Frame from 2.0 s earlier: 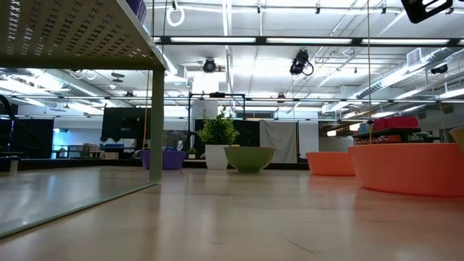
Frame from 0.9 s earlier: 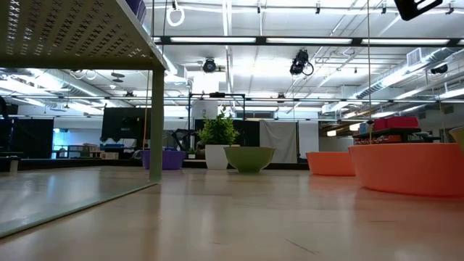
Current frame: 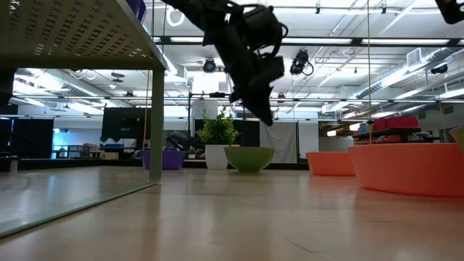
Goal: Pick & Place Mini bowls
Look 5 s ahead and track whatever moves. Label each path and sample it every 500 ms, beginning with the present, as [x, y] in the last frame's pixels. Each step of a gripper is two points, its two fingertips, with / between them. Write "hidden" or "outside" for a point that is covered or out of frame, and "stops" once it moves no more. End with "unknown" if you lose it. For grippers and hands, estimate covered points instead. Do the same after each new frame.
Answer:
green mini bowl: [249, 159] [249, 159] [249, 159] [249, 159] [249, 159] [249, 159] [251, 154] [265, 133] [279, 111] hidden hidden
robot's left gripper: [270, 123]/[270, 123] [257, 143]/[262, 145] [258, 145]/[260, 147] [255, 145]/[258, 147] [254, 155]/[255, 156] [256, 153]/[258, 156] [257, 149]/[259, 151] [258, 148]/[258, 148] [283, 109]/[283, 109] outside outside

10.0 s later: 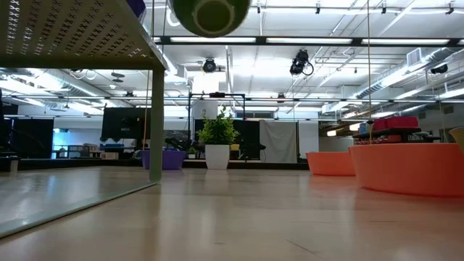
green mini bowl: [210, 5] [233, 1] [256, 2] [262, 58] [263, 109] [267, 140] [271, 159] stops
robot's right gripper: outside outside outside [292, 31]/[291, 31] [269, 140]/[269, 140] [290, 154]/[287, 152] [296, 131]/[281, 122] [306, 67]/[288, 66] [308, 59]/[289, 59] [308, 58]/[289, 59] [317, 89]/[295, 86]

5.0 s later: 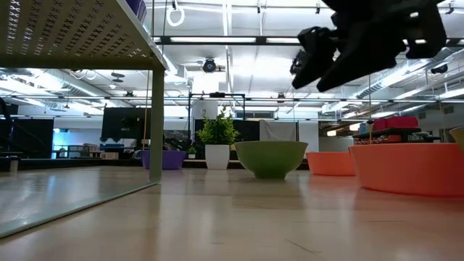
green mini bowl: [271, 159] [271, 159] [271, 159] [272, 158] [272, 158] [272, 159] [263, 109] [247, 24] hidden hidden hidden
robot's left gripper: outside outside [278, 107]/[276, 108] [282, 136]/[276, 139] [278, 145]/[277, 148] [279, 148]/[279, 149] [279, 141]/[279, 141] outside outside outside outside
robot's right gripper: [317, 89]/[295, 86] outside/[351, 8] outside outside outside outside outside outside outside outside outside

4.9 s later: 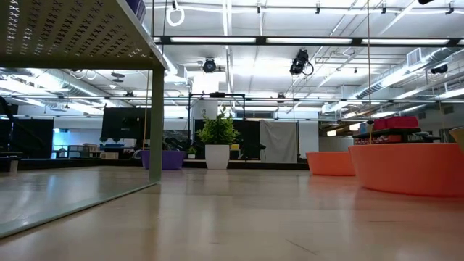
robot's right gripper: outside outside outside outside outside outside/[375, 2] outside stops

